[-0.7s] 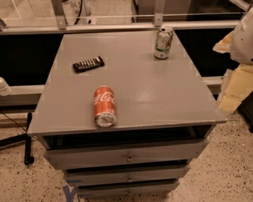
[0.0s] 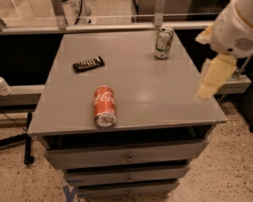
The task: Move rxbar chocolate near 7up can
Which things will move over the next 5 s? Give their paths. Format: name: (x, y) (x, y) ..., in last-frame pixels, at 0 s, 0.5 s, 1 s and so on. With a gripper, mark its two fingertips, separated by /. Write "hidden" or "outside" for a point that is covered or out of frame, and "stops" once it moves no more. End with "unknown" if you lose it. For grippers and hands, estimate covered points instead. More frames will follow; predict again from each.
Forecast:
black rxbar chocolate bar: (89, 64) (89, 64) (89, 64) (89, 64) (89, 64) (89, 64) (89, 64) (88, 66) (89, 65) (94, 62) (103, 56)
robot gripper with yellow fingers: (200, 99)/(196, 39) (155, 84)/(158, 40) (110, 70)/(119, 41) (92, 68)/(103, 44) (75, 65)/(87, 47) (75, 69)/(86, 51) (78, 73)/(87, 56) (83, 71)/(89, 58) (87, 67)/(91, 59) (93, 62)/(94, 58) (102, 55)/(103, 51)

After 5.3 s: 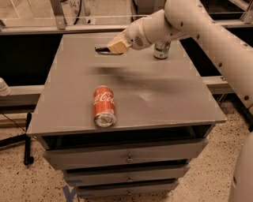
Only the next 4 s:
black rxbar chocolate bar: (109, 51) (128, 53) (146, 60) (158, 65) (161, 65) (166, 65) (168, 64) stops
robot gripper with yellow fingers: (109, 50)/(110, 46) (129, 52)/(130, 48) (146, 58)/(147, 53) (158, 64)/(159, 59) (161, 64)/(162, 59) (165, 64)/(166, 59) (166, 68)/(169, 58) (169, 72)/(173, 57) (175, 74)/(183, 57)

